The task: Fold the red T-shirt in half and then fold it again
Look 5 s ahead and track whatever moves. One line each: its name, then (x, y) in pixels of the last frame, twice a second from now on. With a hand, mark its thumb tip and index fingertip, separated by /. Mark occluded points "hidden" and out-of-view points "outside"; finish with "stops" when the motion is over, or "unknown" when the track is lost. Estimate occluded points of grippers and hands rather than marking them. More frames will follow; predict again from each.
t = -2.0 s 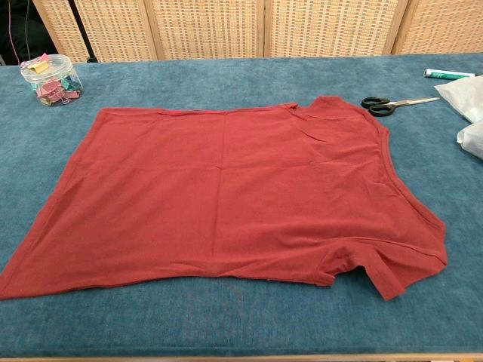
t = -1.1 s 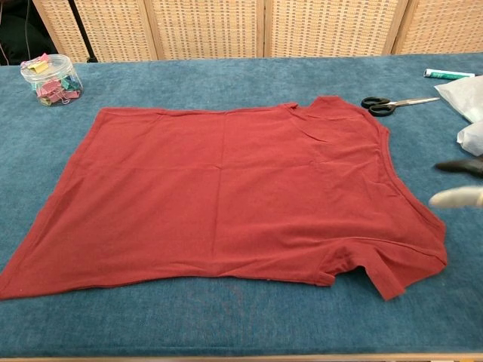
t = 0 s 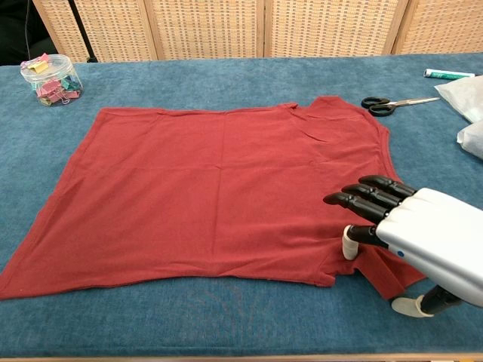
left robot hand: outside outside outside outside (0, 303)/(4, 237) (0, 303)/(21, 242) (4, 297)/(35, 238) (13, 288)/(44, 229) (21, 278)/(52, 223) (24, 273)/(46, 235) (24, 263)/(28, 255)
right robot hand: (393, 304)/(349, 258) (383, 280)/(361, 256) (369, 262)/(363, 253) (367, 252)/(363, 247) (367, 252)/(363, 247) (370, 254)/(367, 248) (374, 254)/(370, 249) stops

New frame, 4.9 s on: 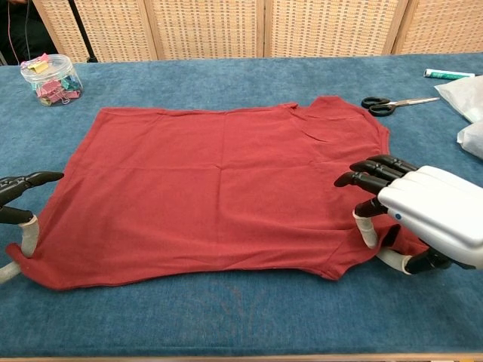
red T-shirt: (227, 195) (227, 195) (225, 198) (220, 211) (216, 238) (216, 258) (218, 263) (223, 253) (230, 216) (219, 196) (219, 189)
left robot hand: (24, 263)/(28, 255) (25, 264)/(29, 256) (13, 266)/(17, 259) (2, 282)/(3, 273) (0, 319)/(0, 310) (0, 343)/(0, 334) (0, 330)/(0, 321) (0, 270)/(0, 260) (25, 182)/(26, 174) (60, 144)/(59, 137) (64, 141)/(62, 133)
right robot hand: (377, 253)/(373, 247) (378, 253)/(374, 247) (373, 262)/(369, 256) (378, 313)/(373, 307) (397, 354)/(391, 353) (415, 360)/(409, 360) (418, 360)/(412, 360) (403, 303)/(397, 297) (360, 198)/(355, 192) (321, 150)/(316, 143) (326, 127)/(322, 120)

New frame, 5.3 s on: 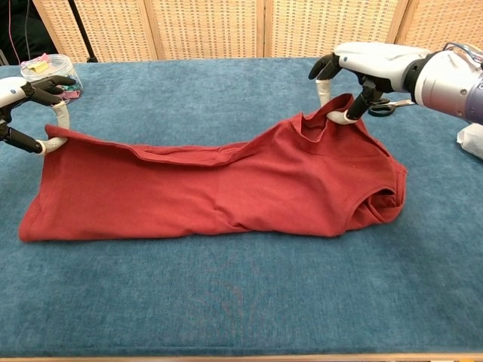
red T-shirt: (219, 185) (220, 178) (221, 175) (221, 178) stops
left robot hand: (66, 139)/(64, 130) (70, 142)/(67, 134) (71, 144)/(75, 133) (70, 140)/(80, 109) (64, 133)/(76, 87) (51, 132)/(64, 84) (30, 141)/(44, 91) (25, 141)/(42, 95) (57, 142)/(77, 109) (86, 156)/(103, 136) (88, 159)/(103, 140)
right robot hand: (328, 115)/(325, 107) (333, 109)/(331, 102) (333, 109)/(332, 101) (337, 119)/(325, 95) (348, 120)/(327, 70) (381, 117)/(354, 43) (453, 134)/(414, 42) outside outside outside outside

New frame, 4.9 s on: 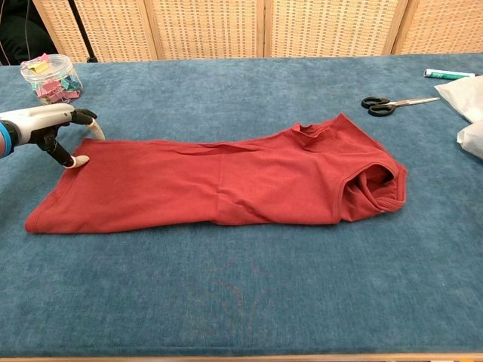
red T-shirt: (220, 181) (220, 181) (220, 181) (220, 181) (219, 181) (184, 173) (85, 159) (45, 157) (55, 157) (79, 154) (98, 152)
left robot hand: (88, 158)/(103, 140) (89, 160)/(101, 142) (88, 160)/(100, 142) (88, 159)/(89, 149) (85, 156)/(86, 146) (50, 143)/(51, 133) outside outside outside (29, 90)/(34, 79) (86, 90)/(90, 79)

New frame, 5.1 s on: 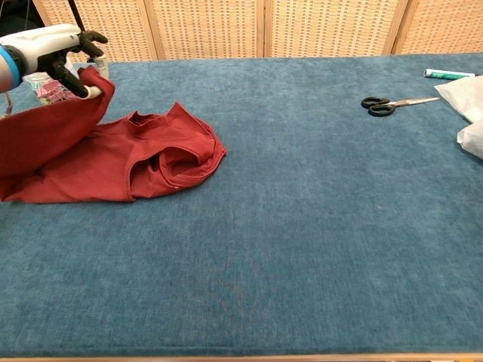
red T-shirt: (102, 152) (125, 154) stops
left robot hand: (100, 90)/(104, 78) (131, 94)/(134, 82) (149, 112)/(158, 53) (111, 109)/(124, 44) (61, 145)/(88, 82) (58, 176)/(80, 143) (73, 175)/(89, 151) (83, 172)/(95, 156) (84, 166)/(92, 157) (89, 149)/(97, 141) (116, 152)/(124, 145)

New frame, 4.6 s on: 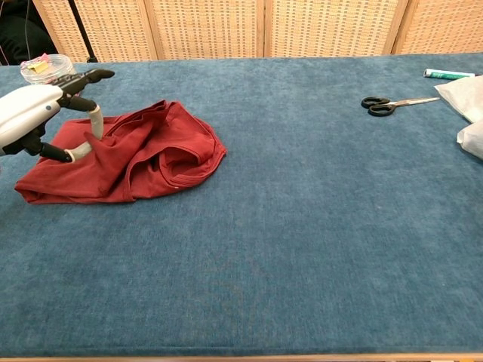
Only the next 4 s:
left robot hand: (91, 146)/(98, 137) (122, 154)/(130, 147) (151, 162)/(165, 140) (163, 161)/(193, 71) (147, 144)/(165, 59) (159, 150)/(176, 73) (162, 145)/(177, 66) (133, 126)/(145, 41) (92, 106)/(102, 17)

